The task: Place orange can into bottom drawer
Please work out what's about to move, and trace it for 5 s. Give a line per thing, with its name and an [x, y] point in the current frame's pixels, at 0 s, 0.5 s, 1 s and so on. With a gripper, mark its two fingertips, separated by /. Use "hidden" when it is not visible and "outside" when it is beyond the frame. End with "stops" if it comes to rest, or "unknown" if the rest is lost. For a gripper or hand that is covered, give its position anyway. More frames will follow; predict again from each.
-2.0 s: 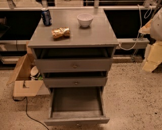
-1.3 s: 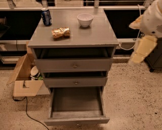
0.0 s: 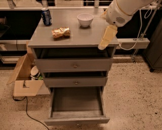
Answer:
orange can: [61, 33] [61, 33] [61, 33] [61, 33] [61, 33] [61, 33] [61, 33] [60, 34] [62, 34] [69, 29] [74, 34]
robot gripper: [101, 48]/[100, 16] [91, 42]/[90, 14] [81, 40]/[80, 13] [72, 39]/[70, 14] [66, 40]/[63, 17] [63, 42]/[61, 21] [62, 45]/[61, 25] [61, 43]/[60, 29] [62, 40]/[62, 30] [68, 35]/[68, 25] [72, 41]/[72, 30]

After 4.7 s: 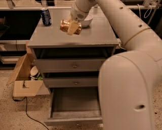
orange can: [71, 27] [76, 38] [79, 46] [80, 49] [81, 60] [81, 76] [78, 90] [78, 90] [79, 92] [79, 94] [78, 97]
robot gripper: [69, 34]/[70, 23] [73, 45]/[73, 34] [75, 53]/[75, 42] [76, 56]/[76, 44] [77, 67]/[77, 56] [77, 81]/[78, 72] [73, 94]/[75, 87] [74, 94]/[75, 87] [74, 96]/[76, 89] [75, 98]/[76, 91] [74, 100]/[75, 94]

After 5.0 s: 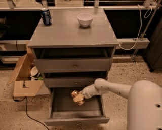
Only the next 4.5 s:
orange can: [78, 97] [78, 101] [78, 103] [79, 105] [79, 106] [79, 106] [79, 105] [81, 105] [82, 105] [82, 105]
robot gripper: [74, 100]/[75, 94] [74, 103]/[75, 98] [74, 106]/[76, 101] [76, 107]/[77, 103] [76, 108]/[77, 103] [76, 108]/[77, 103] [76, 108]/[77, 103] [78, 107]/[78, 103] [80, 107]/[82, 102] [82, 107]/[84, 101]

